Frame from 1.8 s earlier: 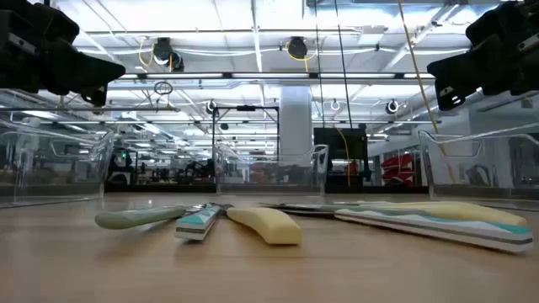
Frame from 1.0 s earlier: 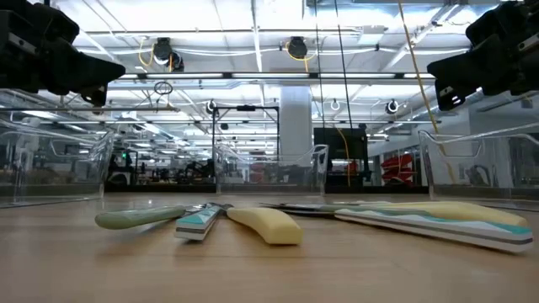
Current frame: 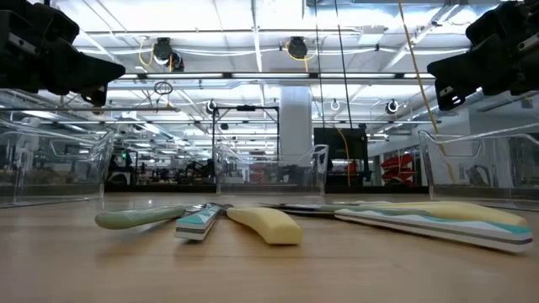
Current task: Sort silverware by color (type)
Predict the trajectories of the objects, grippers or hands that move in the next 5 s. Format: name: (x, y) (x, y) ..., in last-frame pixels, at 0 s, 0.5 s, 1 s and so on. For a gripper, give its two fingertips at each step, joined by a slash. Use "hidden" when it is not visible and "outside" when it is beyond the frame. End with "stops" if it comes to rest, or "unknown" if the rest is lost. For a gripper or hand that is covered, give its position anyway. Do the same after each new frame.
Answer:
robot's left gripper: (123, 72)/(123, 72) (123, 72)/(123, 72) (123, 72)/(123, 72) (123, 72)/(123, 72) (124, 69)/(124, 69) (124, 68)/(124, 68) (126, 62)/(126, 62) (123, 6)/(123, 6) (161, 4)/(161, 4) (200, 25)/(200, 25) (212, 34)/(212, 34)
robot's right gripper: (427, 75)/(426, 75) (427, 75)/(426, 75) (427, 75)/(426, 75) (421, 57)/(420, 58) (400, 39)/(400, 39) (364, 6)/(364, 6) (356, 40)/(356, 40) (385, 88)/(385, 88) (358, 125)/(358, 125) (338, 160)/(339, 161) (350, 184)/(351, 183)

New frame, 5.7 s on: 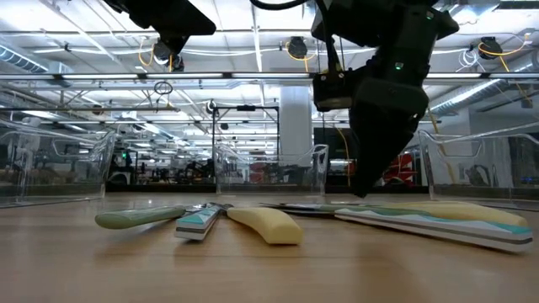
knife with teal and white handle: (400, 205) (408, 205) (417, 205) (419, 205) (416, 205) (415, 205) (410, 205) (393, 163) (372, 109) (352, 56) (321, 25)
robot's left gripper: (214, 31)/(214, 31) (214, 31)/(214, 31) (213, 31)/(213, 31) (213, 31)/(213, 31) (213, 31)/(213, 31) (214, 30)/(214, 30) (214, 30)/(214, 30) (213, 31)/(213, 31) (214, 32)/(214, 32) (216, 17)/(216, 17) outside
robot's right gripper: (349, 192)/(351, 192) (355, 215)/(355, 213) (358, 192)/(359, 192) (380, 199)/(380, 197) (369, 191)/(369, 190) (371, 203)/(371, 200) (377, 225)/(377, 224) (351, 175)/(351, 175) (338, 88)/(338, 88) (330, 47)/(331, 47) outside

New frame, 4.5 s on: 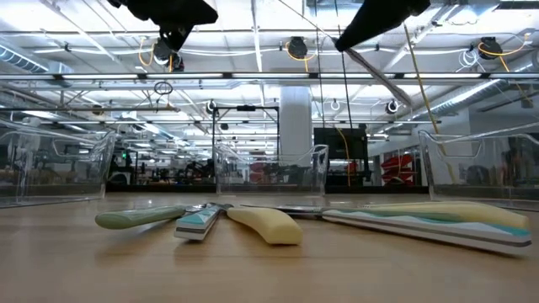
knife with teal and white handle: (352, 56) (321, 25) (308, 8) (310, 4) hidden hidden hidden hidden hidden hidden hidden
robot's left gripper: (216, 17)/(216, 17) outside outside outside outside outside outside outside outside outside outside
robot's right gripper: (330, 47)/(331, 47) outside outside outside outside outside outside outside outside outside outside

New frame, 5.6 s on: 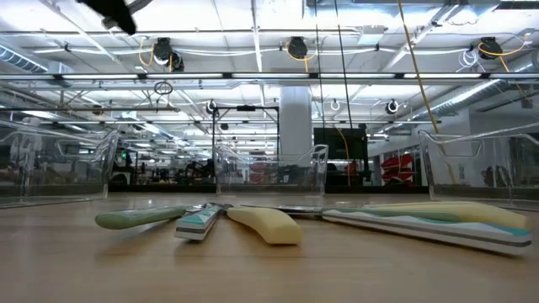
knife with teal and white handle: (135, 5) hidden hidden hidden hidden hidden hidden hidden hidden (35, 197) (35, 198)
robot's left gripper: (133, 35)/(133, 33) (66, 84)/(68, 84) outside outside outside outside outside outside outside outside (127, 20)/(124, 16)

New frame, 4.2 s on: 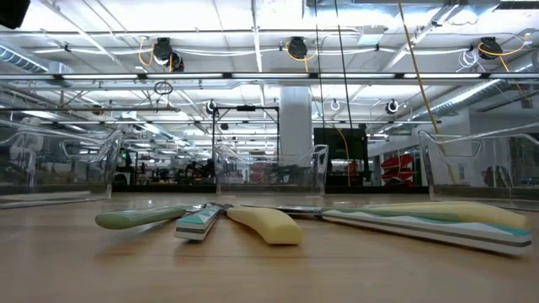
utensil with teal and white handle: (401, 226) (401, 226) (401, 226) (401, 226) (401, 226) (401, 226) (401, 226) (401, 226) (398, 225) (381, 195) (360, 158)
utensil with green handle: (154, 215) (154, 215) (154, 215) (154, 215) (154, 215) (154, 215) (154, 215) (154, 215) (154, 215) (129, 215) (99, 214)
utensil with teal and white handle: (200, 221) (200, 221) (200, 221) (200, 221) (200, 221) (200, 221) (200, 221) (200, 221) (200, 221) (187, 221) (169, 221)
utensil with yellow handle: (259, 222) (259, 222) (259, 222) (259, 222) (259, 222) (259, 222) (259, 222) (259, 222) (259, 222) (265, 221) (271, 220)
robot's left gripper: outside (48, 47)/(46, 43) (151, 7)/(148, 2) (162, 8)/(159, 3) (165, 27)/(158, 21) (139, 3)/outside outside outside outside stops
robot's right gripper: outside outside outside outside (357, 63)/(365, 92) (386, 152)/(405, 167) (414, 198)/(433, 201) (430, 204)/(443, 206) (436, 257)/(445, 254) (419, 219)/(423, 218) (398, 164)/(402, 164)

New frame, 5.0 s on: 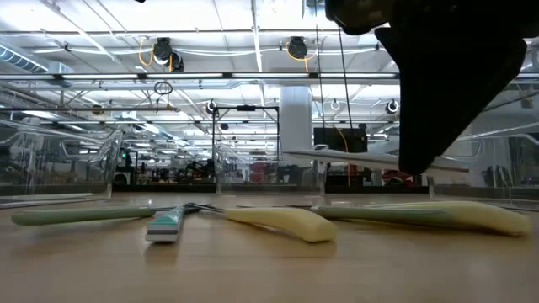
utensil with teal and white handle: (360, 158) (350, 100) (339, 41) (341, 26) (330, 19) (314, 9) (306, 6) (298, 3) (298, 3) (299, 2) (302, 1)
robot's right gripper: (398, 164)/(402, 164) (352, 83)/(356, 85) (365, 39)/(367, 40) (390, 48)/(390, 49) (337, 38)/(337, 42) (316, 4)/(315, 9) outside outside outside outside outside

